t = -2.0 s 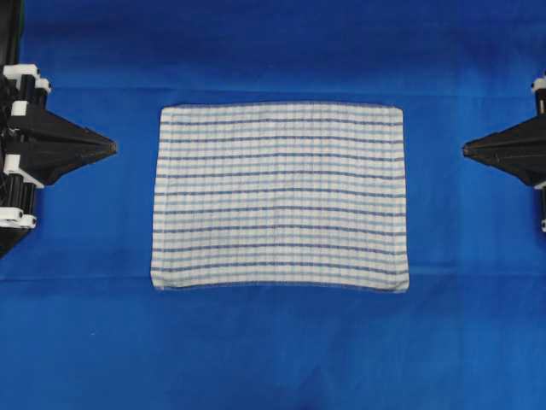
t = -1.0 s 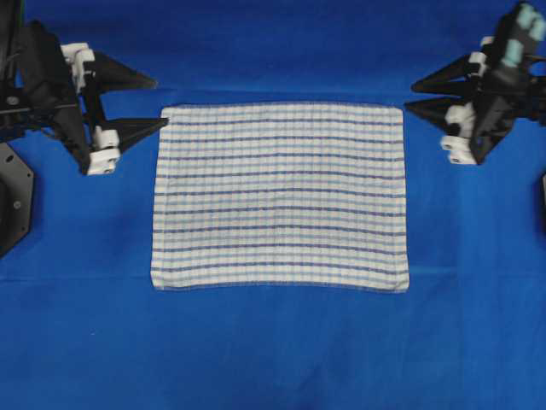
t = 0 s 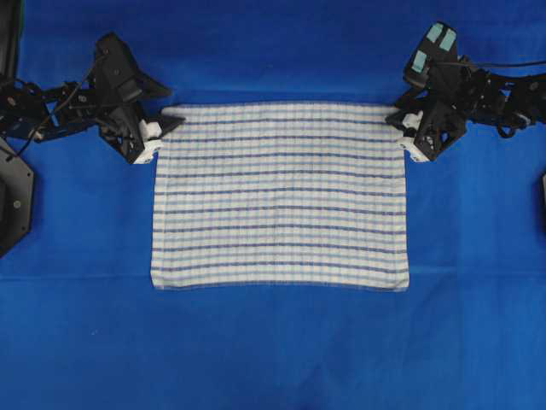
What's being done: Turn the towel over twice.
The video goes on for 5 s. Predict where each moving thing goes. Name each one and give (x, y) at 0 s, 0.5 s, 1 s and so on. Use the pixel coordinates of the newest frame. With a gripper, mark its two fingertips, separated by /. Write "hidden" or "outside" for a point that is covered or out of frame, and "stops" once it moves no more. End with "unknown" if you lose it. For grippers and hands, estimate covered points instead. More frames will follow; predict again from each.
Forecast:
blue striped white towel: (280, 195) (280, 195) (285, 142) (290, 48) (290, 35) (290, 78) (290, 121) (289, 147) (288, 163) (288, 167) (288, 169)
robot's left gripper: (169, 93)/(183, 122) (174, 108)/(176, 112) (168, 60)/(170, 65) outside outside (161, 61)/(163, 67) (171, 174)/(171, 179) (171, 236)/(171, 241) (172, 241)/(172, 250) (176, 224)/(172, 268) (168, 178)/(161, 230)
robot's right gripper: (385, 129)/(401, 100) (388, 119)/(396, 107) (402, 66)/(412, 55) outside outside (434, 79)/(443, 65) (417, 182)/(423, 169) (398, 252)/(403, 238) (396, 254)/(401, 240) (394, 261)/(403, 221) (413, 206)/(417, 154)

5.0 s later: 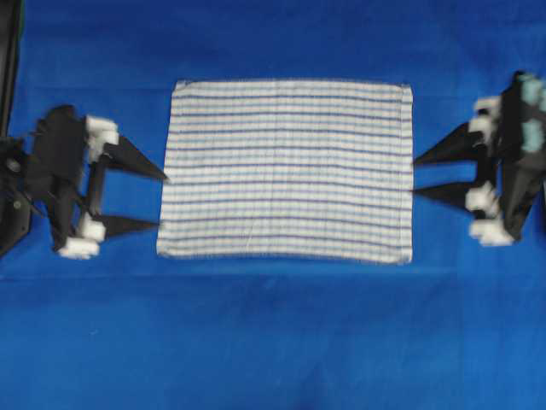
blue striped white towel: (288, 169) (288, 169) (288, 169) (288, 169) (288, 169) (288, 169) (288, 169) (288, 163) (291, 117) (290, 33) (293, 28)
robot's left gripper: (169, 180)/(163, 232) (109, 137)/(106, 191) (100, 140)/(97, 193) (121, 102)/(128, 153) (159, 68)/(175, 110) (177, 62)/(196, 98) (186, 81)/(193, 93) (186, 88)/(189, 93) (177, 33)/(180, 38) outside outside
robot's right gripper: (412, 208)/(415, 157) (459, 163)/(464, 109) (458, 175)/(461, 124) (436, 141)/(447, 93) (403, 101)/(425, 64) (393, 101)/(416, 69) (397, 100)/(410, 82) (399, 97)/(407, 85) (416, 28)/(428, 16) outside outside

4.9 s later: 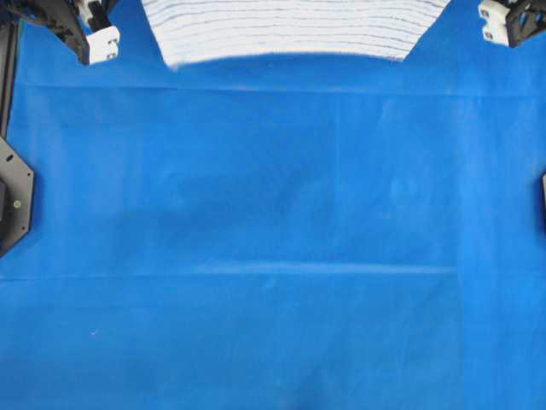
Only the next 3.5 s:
blue striped white towel: (292, 16) (300, 92) (291, 143) (286, 164) (283, 175) stops
robot's left gripper: outside (177, 105)/(178, 111) (180, 215)/(180, 221) (170, 262)/(170, 267) (168, 256)/(167, 269) (162, 236)/(155, 282) (147, 205)/(135, 257) (102, 151)/(93, 210)
robot's right gripper: outside (430, 106)/(442, 92) (407, 211)/(417, 199) (398, 260)/(408, 247) (393, 267)/(409, 244) (383, 257)/(406, 215) (413, 211)/(429, 158) (470, 175)/(483, 116)

